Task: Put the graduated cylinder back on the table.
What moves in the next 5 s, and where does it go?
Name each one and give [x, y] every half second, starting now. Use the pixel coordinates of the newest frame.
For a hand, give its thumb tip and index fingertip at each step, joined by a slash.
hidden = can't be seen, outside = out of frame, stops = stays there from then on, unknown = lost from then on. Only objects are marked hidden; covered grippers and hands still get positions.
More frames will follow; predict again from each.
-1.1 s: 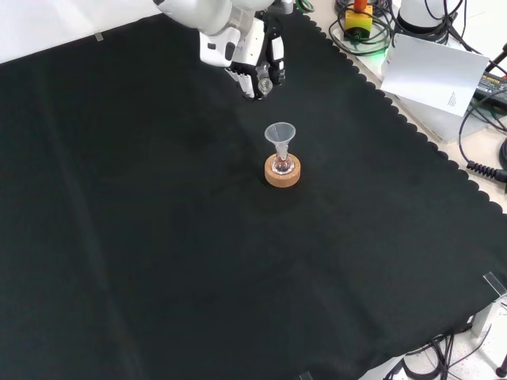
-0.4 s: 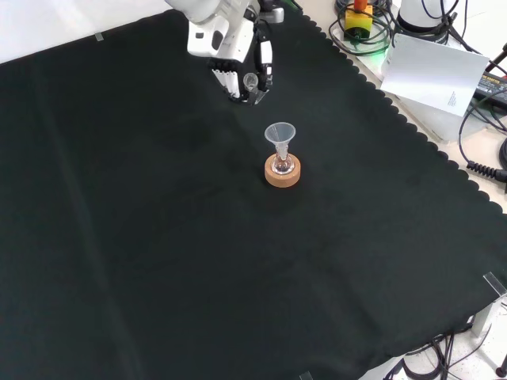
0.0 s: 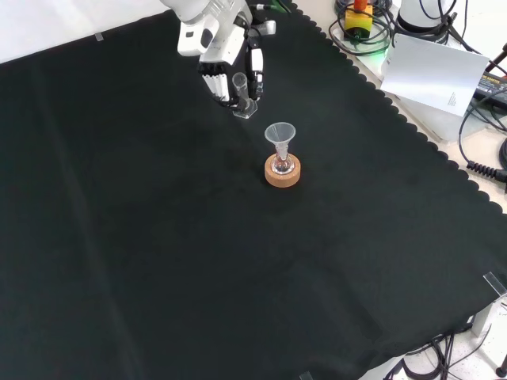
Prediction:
clear graduated cylinder: [242, 96] [234, 106] [228, 118] [219, 130] [212, 136] [210, 137] stops
white five-fingered robot hand: [256, 98]/[233, 105] [248, 109]/[228, 118] [241, 123]/[221, 129] [232, 135]/[212, 138] [224, 141]/[205, 144] [222, 143]/[204, 146] stops

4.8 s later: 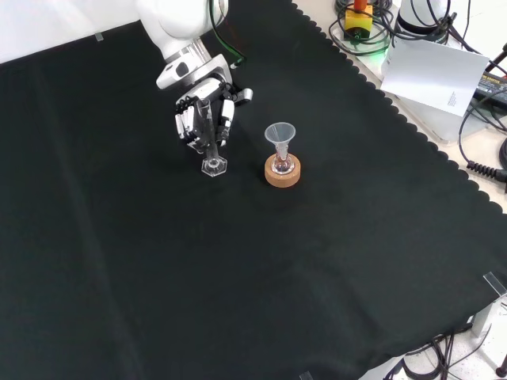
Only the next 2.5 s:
white five-fingered robot hand: [222, 145]/[203, 147] [220, 144]/[199, 148] [223, 142]/[192, 148] [226, 129]/[184, 133] [228, 108]/[177, 109] [229, 87]/[170, 85]

